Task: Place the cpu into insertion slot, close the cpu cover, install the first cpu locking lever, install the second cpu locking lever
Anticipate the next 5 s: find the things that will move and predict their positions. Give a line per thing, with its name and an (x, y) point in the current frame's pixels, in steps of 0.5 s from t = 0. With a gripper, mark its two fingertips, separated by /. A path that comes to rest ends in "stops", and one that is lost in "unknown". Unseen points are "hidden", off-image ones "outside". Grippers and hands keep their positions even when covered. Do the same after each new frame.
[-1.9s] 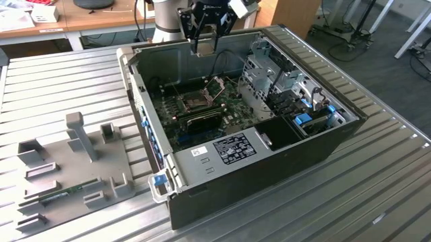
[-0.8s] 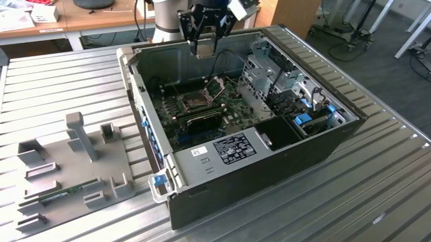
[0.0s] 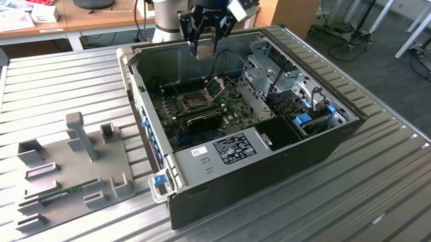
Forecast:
silver square CPU: (205, 52) (204, 52) (204, 53) (204, 53) (204, 54) (204, 55) (204, 56) (204, 57) (203, 59) stops
gripper: (211, 52)/(195, 55) (211, 53)/(195, 55) (211, 53)/(195, 56) (211, 53)/(195, 56) (211, 53)/(195, 56) (210, 54)/(195, 57) (210, 55)/(195, 58) (209, 57)/(194, 60) (209, 59)/(193, 62) stops

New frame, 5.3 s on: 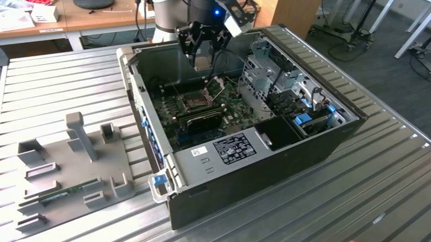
silver square CPU: (202, 63) (202, 64) (202, 65) (202, 65) (202, 66) (202, 67) (202, 68) (202, 68) (200, 69) (200, 72) (200, 74)
gripper: (209, 63)/(193, 66) (208, 64)/(193, 67) (208, 64)/(193, 67) (208, 64)/(193, 67) (208, 65)/(193, 68) (208, 66)/(193, 69) (208, 67)/(193, 70) (208, 67)/(193, 70) (207, 68)/(192, 71) (207, 70)/(192, 73) (206, 73)/(192, 76)

